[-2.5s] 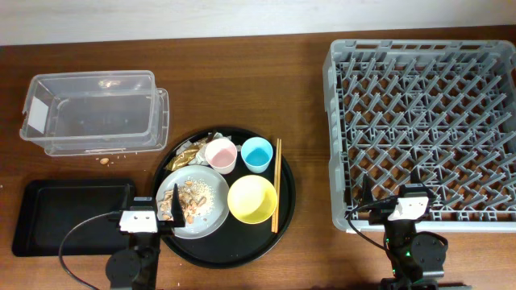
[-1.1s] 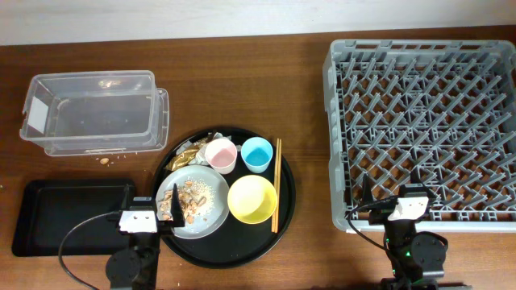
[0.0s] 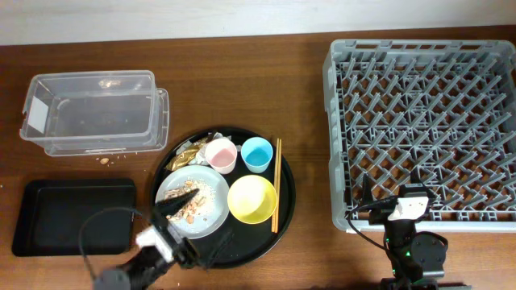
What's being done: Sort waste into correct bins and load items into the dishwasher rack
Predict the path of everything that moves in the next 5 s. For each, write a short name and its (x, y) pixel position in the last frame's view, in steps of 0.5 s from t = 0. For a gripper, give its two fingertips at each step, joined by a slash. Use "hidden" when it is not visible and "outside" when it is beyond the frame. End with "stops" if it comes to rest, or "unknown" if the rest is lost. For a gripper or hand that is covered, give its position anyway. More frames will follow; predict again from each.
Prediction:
robot's left gripper: (199, 190)/(229, 228) (170, 150)/(208, 166) (84, 171)/(129, 156) (79, 175)/(123, 157) (75, 185)/(112, 157) stops
robot's right gripper: (367, 175)/(410, 173) (367, 175)/(410, 173) (361, 176)/(404, 170) (345, 199)/(358, 173) (282, 180)/(315, 157) (209, 199)/(246, 181) (223, 205)/(244, 198) (224, 205)/(238, 201) (229, 205)/(235, 203) (231, 207)/(234, 206) (224, 203)/(224, 203)

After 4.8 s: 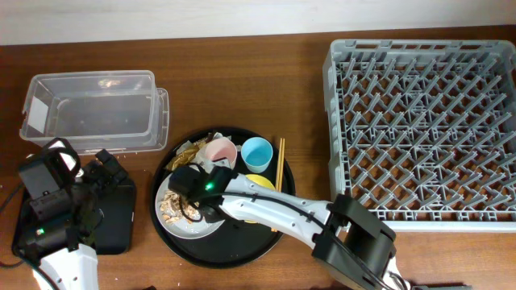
yellow bowl: (253, 198) (262, 168) (399, 122) (418, 114) (416, 120) (431, 136) (434, 149) stops
robot's right gripper: (231, 205)/(231, 205) (221, 179)/(221, 179) (413, 98)/(413, 98) (393, 97)/(393, 97) (422, 106)/(422, 106) (454, 116)/(448, 128) (477, 119)/(473, 133) (441, 129)/(441, 129) (435, 148)/(436, 149) (437, 136)/(437, 136) (458, 143)/(458, 143)

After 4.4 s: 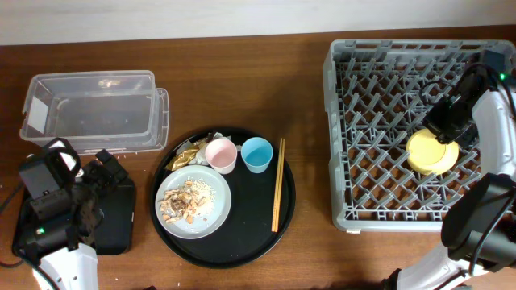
yellow bowl: (432, 151) (435, 149) (437, 147) (439, 146) (439, 146) (440, 146) (441, 146) (441, 146) (438, 147) (435, 148) (431, 148)
robot's right gripper: (436, 137)/(436, 137) (458, 143)/(458, 143) (462, 132)/(468, 136) (451, 132)/(451, 132) (457, 148)/(457, 148) (458, 143)/(458, 143) (387, 106)/(414, 115) (329, 135)/(355, 133) (332, 138)/(345, 138) (321, 140)/(332, 139) (296, 111)/(316, 108)

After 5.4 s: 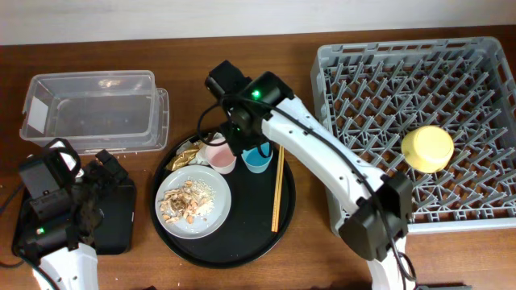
blue cup: (256, 155) (256, 155) hidden (313, 116) (386, 89) (375, 95) (372, 104) (390, 107) (382, 93) (365, 104) (376, 105)
robot's right gripper: (237, 146)/(255, 138) (247, 172)/(258, 162) (255, 170)/(256, 170) (320, 77)/(320, 77) (389, 88)/(389, 88) (384, 91)/(384, 91) (377, 98)/(377, 99) (393, 105)/(395, 108) (369, 82)/(369, 83) (365, 97)/(366, 100) (374, 103)/(379, 112)

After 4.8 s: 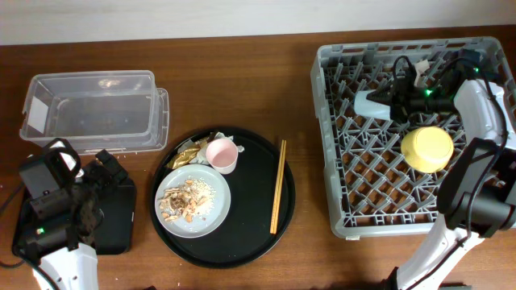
blue cup: (373, 105) (379, 105) (348, 106) (358, 109) (367, 118) stops
pink cup: (222, 155) (222, 155) (222, 155) (222, 155) (222, 155) (222, 155) (234, 152) (295, 136) (357, 121) (343, 138) (345, 142)
robot's right gripper: (369, 98)/(373, 108) (373, 94)/(373, 94) (344, 96)/(344, 96) (351, 100)/(351, 111) (374, 114)/(384, 128) (324, 112)/(339, 114) (204, 156)/(221, 148) (213, 162)/(213, 162) (357, 104)/(357, 104) (352, 133)/(352, 134) (352, 140)/(351, 143)

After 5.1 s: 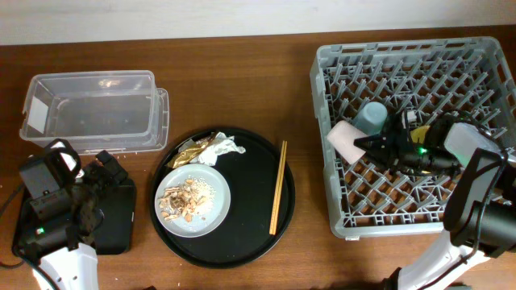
pink cup: (347, 142) (353, 159) stops
wooden chopstick: (277, 187) (277, 187) (277, 187) (277, 187) (277, 187) (274, 187) (269, 189) (270, 169) (299, 128) (334, 92) (334, 97)
robot's right gripper: (357, 143)/(356, 146) (377, 158)/(380, 164) (394, 171)/(396, 172) (290, 168)/(296, 168) (273, 170)/(282, 170) (272, 168)/(280, 169) (270, 177)/(278, 178) (266, 182)/(267, 182) (343, 83)/(344, 83) (329, 86)/(332, 85) (298, 114)/(316, 112)

